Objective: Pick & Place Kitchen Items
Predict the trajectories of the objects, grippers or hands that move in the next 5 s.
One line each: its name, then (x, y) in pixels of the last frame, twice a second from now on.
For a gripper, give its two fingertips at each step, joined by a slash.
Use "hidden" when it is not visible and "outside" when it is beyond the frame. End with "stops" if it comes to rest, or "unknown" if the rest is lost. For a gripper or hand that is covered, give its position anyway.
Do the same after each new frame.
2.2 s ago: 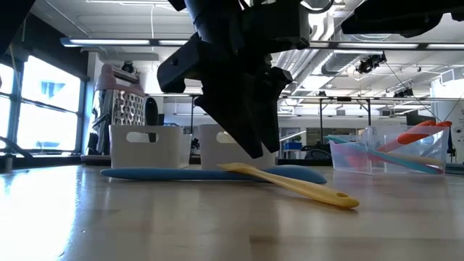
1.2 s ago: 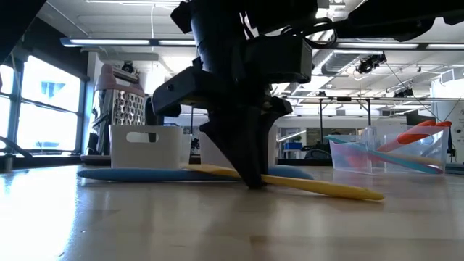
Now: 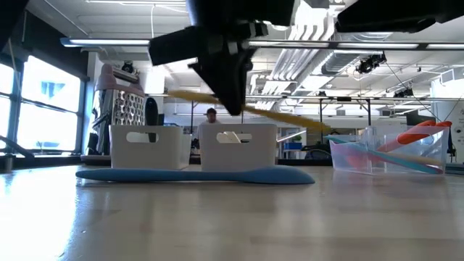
yellow spatula: (248, 109) (245, 56) (258, 37) (260, 39) (260, 40) (260, 41) (258, 43) (257, 44) (294, 45) (339, 79) (366, 101)
robot's left gripper: (239, 107)/(238, 108) (241, 54)/(241, 55) (258, 29)/(258, 31) (257, 35)/(257, 37) (257, 36)/(257, 38) (257, 37)/(257, 39) (256, 40)/(255, 42) (256, 45)/(254, 56) (257, 42)/(253, 57) (255, 45)/(250, 60) (252, 50)/(247, 64)
robot's right gripper: (339, 21)/(337, 28) (346, 13)/(345, 20) (326, 22)/(327, 32) outside (310, 35)/(311, 45) (310, 34)/(310, 43) (310, 41)/(309, 43) (311, 41)/(311, 43) (335, 41)/(335, 42) (380, 72)/(381, 73) (407, 81)/(408, 81)

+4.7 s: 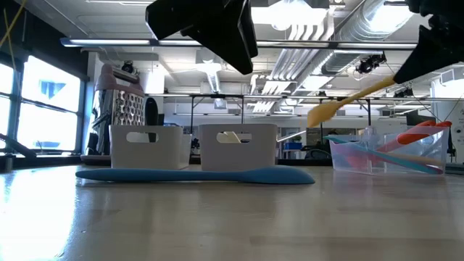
yellow spatula: (357, 96) (372, 104) (387, 113) (402, 121) (382, 118) (383, 125) (396, 134) (399, 135) stops
robot's left gripper: (254, 48)/(249, 62) (252, 49)/(247, 64) (247, 67)/(243, 79) (245, 78)/(241, 88) (244, 79)/(240, 89) (244, 79)/(240, 89) (244, 80)/(240, 89) (244, 79)/(240, 89) (244, 79)/(239, 89) (232, 82)/(225, 92) (208, 135)/(193, 138)
robot's right gripper: (392, 78)/(393, 79) (411, 65)/(412, 65) (422, 70)/(423, 70) (441, 83)/(442, 83) (420, 84)/(420, 84) (405, 90)/(405, 89) (413, 113)/(415, 111) (394, 113)/(398, 110) (377, 91)/(380, 93) (346, 8)/(336, 31) (351, 4)/(329, 31)

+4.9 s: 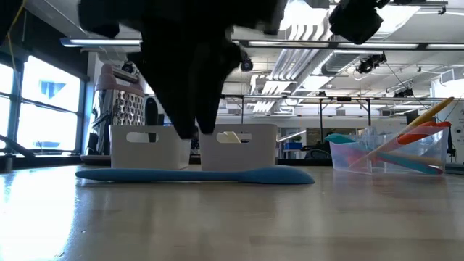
blue spatula: (196, 175) (186, 178) (182, 179) (178, 180) (177, 180) (177, 180) (177, 180) (184, 179) (182, 144) (156, 88) (137, 78)
robot's left gripper: (211, 117)/(194, 121) (215, 164)/(208, 167) (206, 165)/(198, 167) (215, 150)/(212, 148) (217, 149)/(214, 147) (226, 155)/(225, 153) (211, 193)/(210, 197) (198, 207)/(198, 209) (185, 178)/(184, 180) (205, 35)/(205, 36) (217, 7)/(218, 8)
robot's right gripper: (353, 4)/(333, 31) outside/(345, 4) outside/(347, 2) outside/(347, 1) outside/(347, 2) outside/(347, 2) outside/(347, 2) outside/(343, 4) outside/(343, 2) outside/(343, 1) outside

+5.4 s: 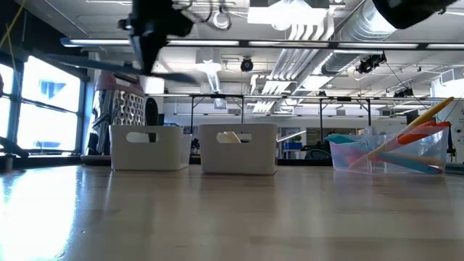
blue spatula: (122, 69) (121, 87) (119, 105) (118, 123) (120, 125) (122, 128) stops
robot's left gripper: (155, 66)/(156, 66) (134, 94)/(135, 94) (145, 116)/(147, 116) (140, 118)/(143, 119) (141, 115)/(149, 118) (170, 65)/(178, 62) (114, 25)/(113, 22) (91, 31)/(91, 30) (80, 36)/(80, 36) (56, 54)/(56, 54) (46, 52)/(46, 52)
robot's right gripper: outside (390, 14)/(356, 41) (385, 13)/(353, 42) (388, 21)/(355, 48) (385, 31)/(355, 54) (386, 29)/(355, 49) (408, 38)/(407, 38) (423, 15)/(422, 15) (399, 52)/(399, 52) (382, 73)/(382, 73) (385, 86)/(384, 86)

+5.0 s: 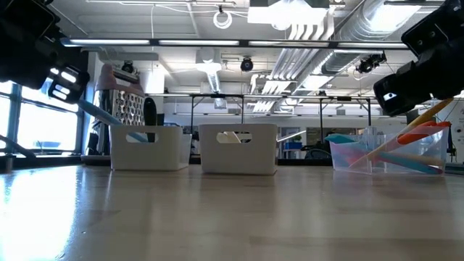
robot's left gripper: (46, 52)/(46, 52) (50, 56)/(50, 56) (48, 40)/(48, 40) (22, 4)/(22, 4) (50, 15)/(50, 15) (77, 26)/(77, 26) (91, 35)/(91, 35) (91, 36)/(91, 36) (90, 30)/(90, 30) (115, 49)/(115, 49) (117, 52)/(117, 52)

